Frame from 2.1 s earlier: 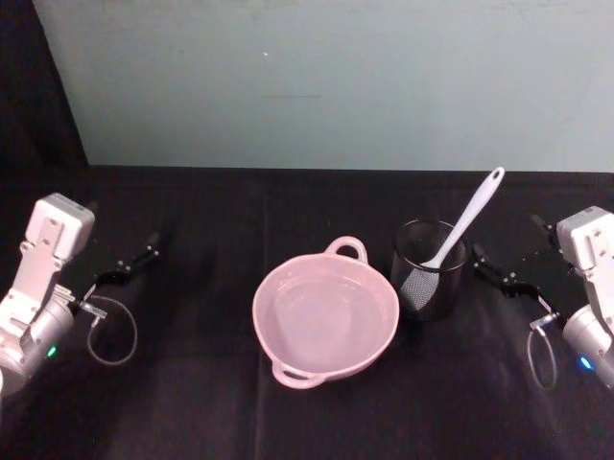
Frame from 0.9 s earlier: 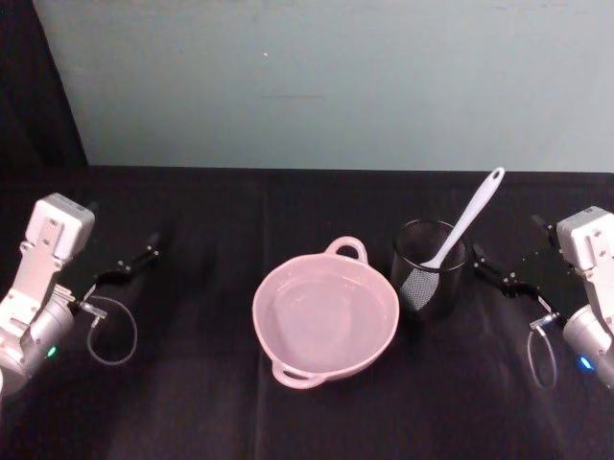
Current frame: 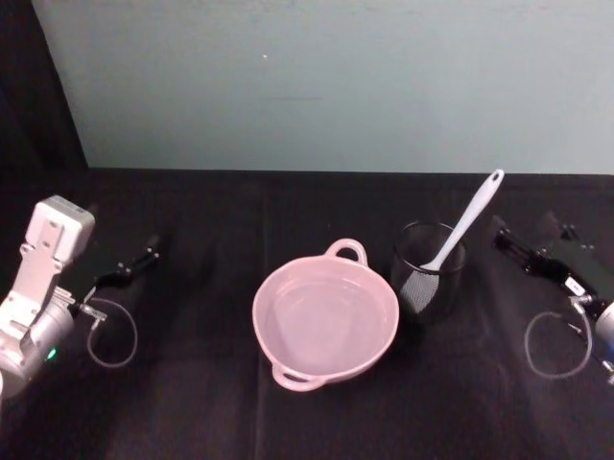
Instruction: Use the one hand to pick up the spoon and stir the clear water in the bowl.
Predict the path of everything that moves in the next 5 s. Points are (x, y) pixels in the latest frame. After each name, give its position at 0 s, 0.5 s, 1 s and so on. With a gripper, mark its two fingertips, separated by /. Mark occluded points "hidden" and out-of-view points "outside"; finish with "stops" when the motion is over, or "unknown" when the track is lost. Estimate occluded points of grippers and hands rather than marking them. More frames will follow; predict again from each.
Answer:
white spatula spoon: (452, 241) (452, 241) (452, 241) (452, 238) (453, 218) (449, 171) (447, 155) (438, 160) (378, 192) (317, 253) (323, 250)
robot's right gripper: (491, 225)/(539, 221) (464, 188)/(487, 204) (458, 184)/(474, 195) (467, 190)/(474, 191) (465, 165)/(471, 164) (448, 114)/(454, 110) (446, 104)/(452, 99) (447, 106)/(454, 102) (364, 142)/(370, 137) (299, 227)/(304, 221) (315, 198)/(321, 193)

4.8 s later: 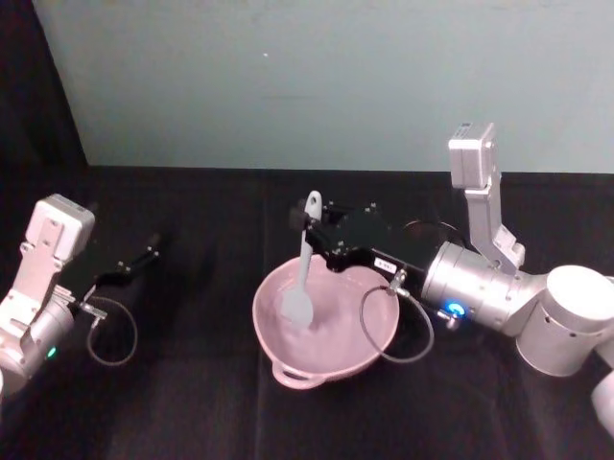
white spatula spoon: (305, 261) (349, 233) (330, 260) (311, 272) (323, 255) (359, 247) (336, 263) (307, 265) (338, 250) (351, 258) (310, 271)
robot's right gripper: (295, 217)/(300, 212) (345, 189)/(351, 185) (341, 211)/(347, 205) (288, 240)/(293, 233) (313, 206)/(318, 202) (368, 200)/(374, 195) (323, 226)/(329, 220) (287, 224)/(293, 218) (341, 201)/(347, 197) (349, 216)/(355, 210) (285, 238)/(291, 232)

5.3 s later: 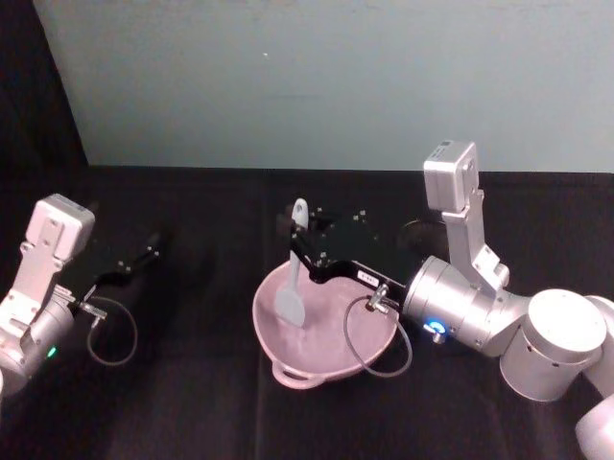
white spatula spoon: (295, 264) (339, 246) (343, 255) (304, 269) (338, 248) (351, 246) (325, 264) (316, 258) (354, 241) (329, 268) (300, 267)
robot's right gripper: (283, 224)/(289, 218) (338, 200)/(344, 195) (330, 218)/(336, 212) (280, 231)/(286, 225) (319, 200)/(325, 196) (357, 197)/(363, 192) (297, 238)/(303, 231) (297, 215)/(303, 210) (349, 197)/(356, 192) (319, 227)/(325, 221) (279, 232)/(285, 225)

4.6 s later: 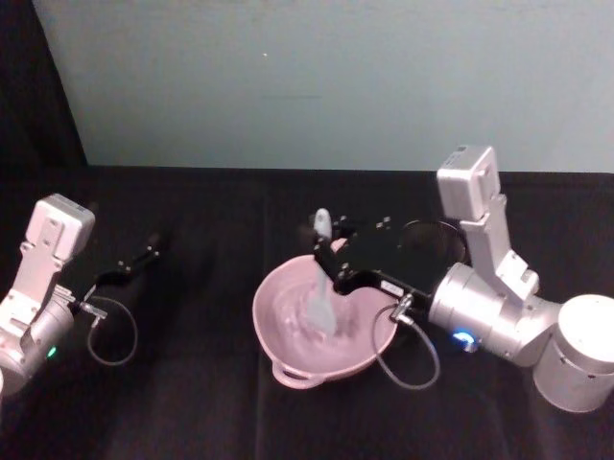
white spatula spoon: (321, 274) (295, 265) (344, 242) (320, 262) (303, 277) (315, 273) (326, 268) (335, 260) (335, 236) (360, 198) (416, 169)
robot's right gripper: (305, 235)/(311, 229) (280, 225)/(286, 220) (336, 199)/(342, 194) (334, 218)/(340, 212) (277, 239)/(283, 232) (303, 210)/(309, 205) (355, 202)/(362, 197) (305, 232)/(311, 225) (286, 219)/(293, 213) (351, 149)/(358, 143) (413, 104)/(420, 98)

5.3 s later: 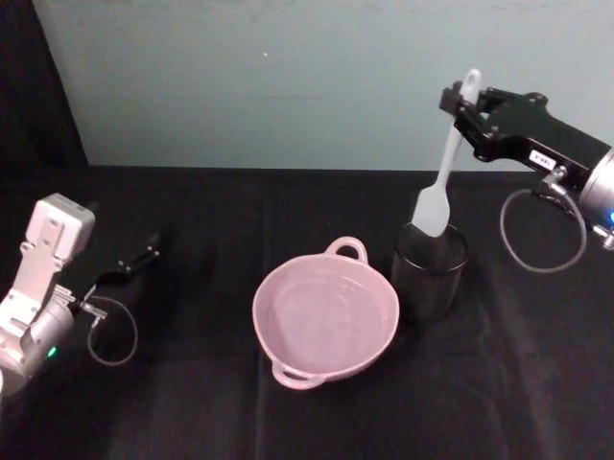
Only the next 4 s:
white spatula spoon: (449, 156) (441, 193) (434, 230) (442, 235) (450, 241) stops
robot's right gripper: (446, 103)/(453, 99) (438, 146)/(443, 142) (435, 180)/(441, 178) (442, 191)/(452, 188) (449, 216)/(476, 211) (454, 224)/(494, 212) (503, 226)/(558, 210) (476, 245)/(527, 226) (474, 254)/(525, 234)

